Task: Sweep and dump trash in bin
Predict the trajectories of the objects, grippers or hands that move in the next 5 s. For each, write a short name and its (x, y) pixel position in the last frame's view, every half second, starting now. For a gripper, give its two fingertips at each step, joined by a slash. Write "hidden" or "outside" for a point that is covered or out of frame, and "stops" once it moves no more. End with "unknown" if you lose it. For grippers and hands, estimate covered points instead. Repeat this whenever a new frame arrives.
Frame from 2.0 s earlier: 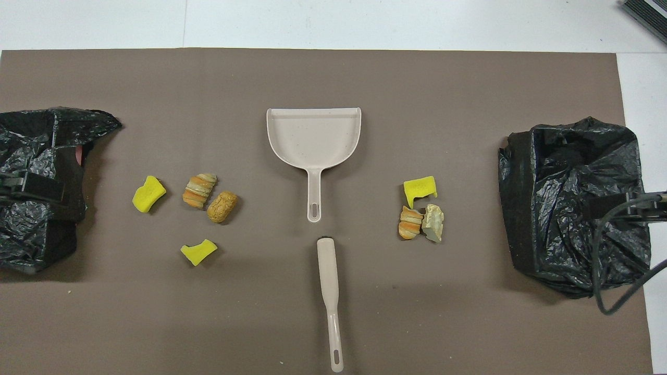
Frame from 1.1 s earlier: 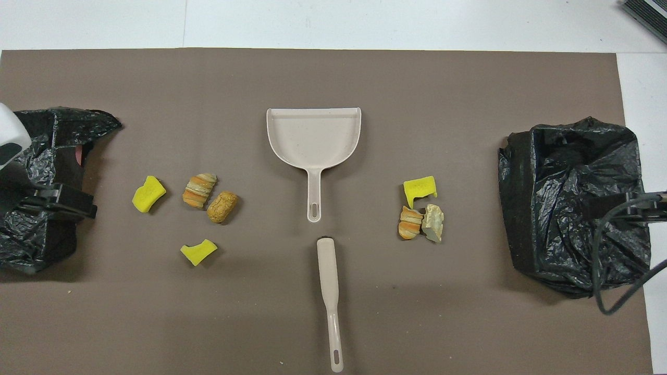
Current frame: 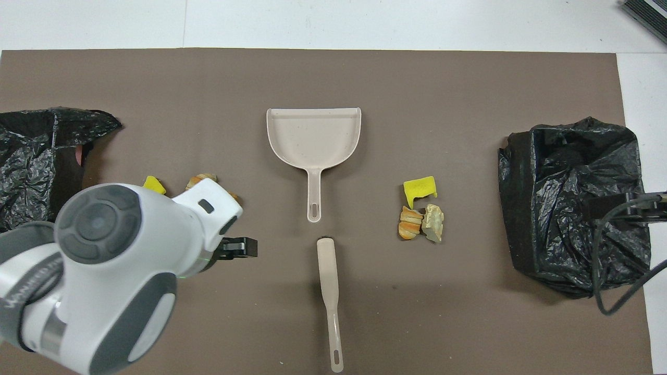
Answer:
beige hand brush: (329, 300) (329, 300) (329, 300) (328, 300) (316, 297) (276, 288) (202, 258) (143, 227) (123, 219) (168, 224) (177, 223)
yellow sponge chunk: (149, 194) (149, 194) (149, 194) (149, 194) (149, 194) (149, 194) (149, 194) hidden (153, 194) (199, 194) (218, 195)
striped bread roll: (199, 190) (199, 190) (199, 190) (199, 190) (199, 190) (199, 190) (199, 190) (199, 190) (201, 190) (222, 196) (245, 206)
brown bread roll: (222, 206) (222, 206) (222, 206) (222, 206) (222, 206) (222, 206) (222, 206) (222, 206) (223, 207) (237, 211) (260, 222)
robot's left gripper: (238, 247)/(189, 250) (315, 299)/(271, 301) (348, 336)/(309, 332) (351, 326)/(313, 323) (331, 321)/(321, 321) (288, 307)/(277, 309) (228, 275)/(217, 282) (159, 243)/(148, 249) (135, 237)/(123, 240) (175, 246)/(164, 245) (178, 243)/(166, 242)

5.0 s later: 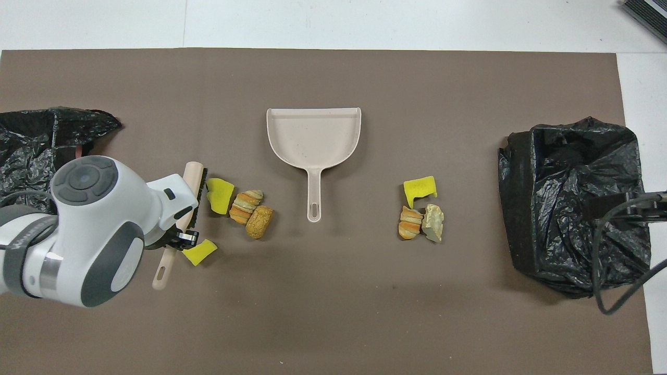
beige dustpan: (314, 146) (314, 146) (314, 146) (314, 146) (314, 146) (316, 145) (318, 144) (346, 137) (354, 180) (344, 203) (337, 213)
beige hand brush: (178, 223) (149, 226) (141, 226) (141, 224) (141, 224) (141, 225) (141, 226) (142, 227) (154, 238) (179, 232) (205, 222)
robot's left gripper: (180, 244)/(168, 242) (157, 247)/(145, 249) (148, 247)/(135, 250) (151, 245)/(138, 247) (150, 244)/(138, 247) (150, 246)/(138, 249) (151, 246)/(138, 249) (151, 247)/(139, 249) (164, 257)/(152, 260) (188, 245)/(177, 246) (209, 243)/(199, 242)
robot's right gripper: (644, 214)/(586, 213) (644, 214)/(586, 213) (637, 212)/(579, 211) (474, 189)/(425, 185) (358, 197)/(316, 190) (329, 204)/(291, 200) (320, 201)/(304, 199) (356, 188)/(342, 191) (406, 219)/(395, 230) (404, 228)/(397, 241) (397, 229)/(391, 242)

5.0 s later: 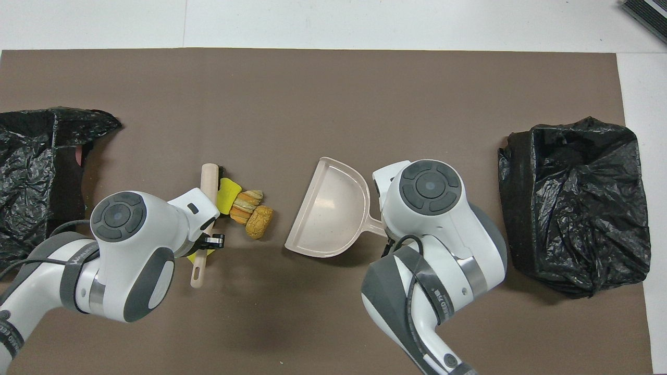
beige dustpan: (338, 213) (322, 226) (310, 229) (310, 229) (310, 229) (310, 229) (310, 229) (310, 229) (314, 226) (350, 193) (447, 163)
beige hand brush: (204, 222) (209, 225) (271, 255) (249, 256) (205, 286) (203, 300) (238, 288) (270, 282) (245, 271) (231, 261) (259, 282)
yellow sponge chunk: (227, 195) (230, 197) (291, 219) (278, 223) (275, 222) (279, 220) (300, 214) (315, 208) (317, 205) (357, 173) (457, 146)
striped bread roll: (245, 206) (248, 207) (306, 233) (308, 233) (308, 232) (309, 232) (310, 233) (311, 233) (314, 230) (350, 198) (445, 170)
brown bread roll: (260, 222) (263, 223) (311, 259) (312, 259) (312, 259) (312, 259) (312, 259) (312, 259) (314, 255) (346, 224) (437, 199)
small yellow sponge wedge: (198, 251) (198, 251) hidden hidden hidden (211, 246) (253, 227) (287, 211) (290, 205) (328, 169) (426, 138)
robot's left gripper: (209, 243)/(199, 242) (214, 245)/(204, 245) (277, 275)/(266, 274) (259, 275)/(248, 277) (219, 300)/(207, 307) (215, 315)/(204, 322) (233, 290)/(222, 293) (281, 305)/(270, 304) (248, 291)/(237, 291) (238, 279)/(226, 281) (270, 302)/(259, 304)
robot's right gripper: (398, 228)/(392, 241) (383, 236)/(379, 249) (374, 241)/(370, 255) (374, 241)/(371, 255) (374, 241)/(370, 254) (374, 241)/(370, 254) (374, 241)/(370, 254) (373, 241)/(370, 254) (374, 240)/(371, 254) (413, 215)/(407, 228) (522, 200)/(515, 213)

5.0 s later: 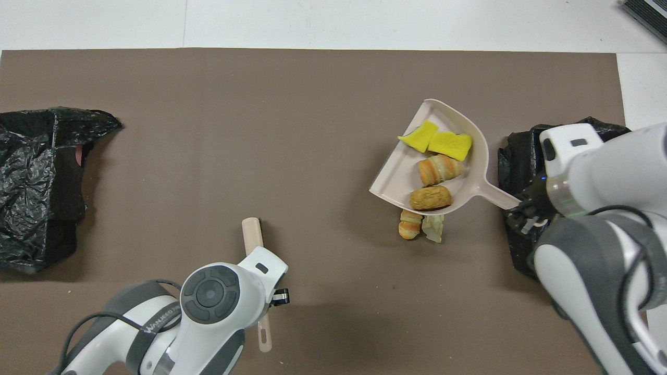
beige dustpan: (440, 162) (564, 181) (630, 212) (640, 215) (657, 221) (663, 228) (664, 236) (583, 209) (471, 173) (364, 144) (300, 136)
beige hand brush: (257, 281) (283, 300) (289, 300) stops
yellow sponge chunk: (450, 145) (569, 160) (631, 187) (618, 192) (617, 202) (607, 201) stops
striped bread roll: (439, 169) (559, 186) (626, 215) (607, 226) (593, 231) (596, 231) stops
brown bread roll: (430, 198) (556, 217) (629, 244) (605, 252) (592, 255) stops
small yellow sponge wedge: (420, 136) (536, 158) (595, 194) (584, 204) (578, 208) (577, 208) (578, 209) hidden hidden (578, 209) (578, 209)
robot's left gripper: (267, 300)/(256, 302) (294, 320)/(280, 322) (280, 279)/(241, 291) (217, 224)/(174, 235) (158, 197)/(112, 200) (93, 184)/(42, 185) (79, 182)/(23, 179) (78, 181)/(22, 179) (80, 180)/(24, 178) stops
robot's right gripper: (516, 200)/(508, 213) (650, 213)/(644, 227) outside outside outside outside outside outside (511, 236)/(494, 243) (374, 200)/(359, 201) (288, 195)/(275, 194)

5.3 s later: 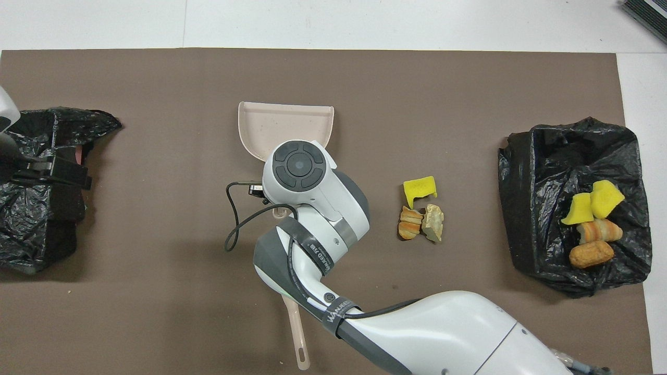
beige dustpan: (285, 140) (285, 143) (285, 143) (285, 143) (285, 143) (285, 143) (285, 143) (285, 143) (275, 134) (261, 133) (263, 156)
beige hand brush: (289, 300) (289, 300) (289, 300) (289, 300) (290, 299) (321, 288) (426, 249) (467, 236) (444, 242) (435, 252) (441, 263)
notched yellow sponge piece: (419, 189) (419, 189) (419, 189) (419, 189) (419, 189) (419, 189) (419, 189) (419, 189) (401, 191) (387, 193) (387, 193)
small striped bread piece: (410, 222) (410, 222) (410, 222) (410, 222) (410, 222) (410, 222) (410, 222) (410, 222) (392, 227) (378, 231) (378, 231)
pale greenish food chunk: (432, 222) (432, 222) (432, 222) (432, 222) (432, 222) (432, 222) (432, 222) (432, 222) (415, 227) (401, 230) (401, 230)
robot's left gripper: (84, 182)/(29, 180) (84, 184)/(29, 182) (86, 184)/(32, 182) (87, 186)/(32, 183) (112, 184)/(58, 182) (217, 172)/(170, 169) (284, 172)/(243, 170) (295, 190)/(267, 189) (277, 184)/(264, 183) (211, 176)/(200, 169) (201, 182)/(195, 170)
robot's right gripper: (285, 197)/(271, 195) (304, 204)/(262, 202) (312, 284)/(269, 293) (316, 315)/(278, 329) (303, 321)/(290, 327) (318, 317)/(307, 321) (432, 274)/(419, 274) (490, 252)/(478, 253) (446, 265)/(435, 267) (446, 268)/(434, 267) (453, 285)/(441, 285)

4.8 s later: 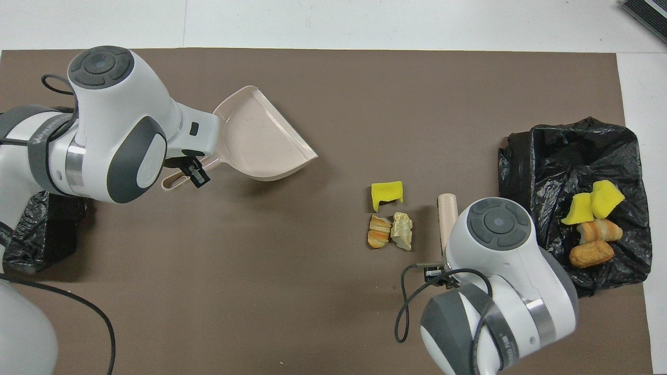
beige dustpan: (253, 141) (283, 186) (305, 211) (307, 215) (307, 215) (307, 215) (307, 215) (301, 211) (268, 195) (200, 173) (118, 162)
beige hand brush: (452, 260) (420, 267) (379, 274) (346, 275) (383, 256) (409, 240) (365, 254) (361, 264) (356, 287) (330, 308) (327, 309)
notched yellow sponge piece: (387, 193) (387, 193) (382, 196) (378, 198) (378, 198) (370, 198) (327, 198) (316, 198) (288, 185) (220, 162) (142, 150)
small striped bread piece: (378, 231) (378, 231) (346, 239) (313, 244) (314, 245) (315, 245) (315, 246) (308, 244) (274, 230) (204, 213) (125, 206)
pale greenish food chunk: (401, 230) (400, 230) (361, 236) (316, 230) (317, 230) (318, 230) (318, 229) (311, 225) (275, 210) (204, 190) (124, 181)
robot's left gripper: (201, 178)/(194, 167) (220, 198)/(218, 185) (244, 217)/(244, 204) (247, 219)/(247, 206) (247, 219)/(247, 206) (247, 219)/(247, 206) (247, 220)/(247, 207) (244, 219)/(244, 206) (202, 199)/(203, 186) (123, 174)/(124, 159) (33, 168)/(35, 152)
robot's right gripper: (459, 283)/(447, 283) (424, 289)/(413, 289) (381, 298)/(370, 299) (349, 302)/(338, 303) (433, 265)/(421, 267) (418, 259)/(407, 262) (359, 283)/(349, 285) (374, 289)/(362, 291) (360, 319)/(348, 320) (332, 340)/(321, 342) (333, 336)/(319, 338)

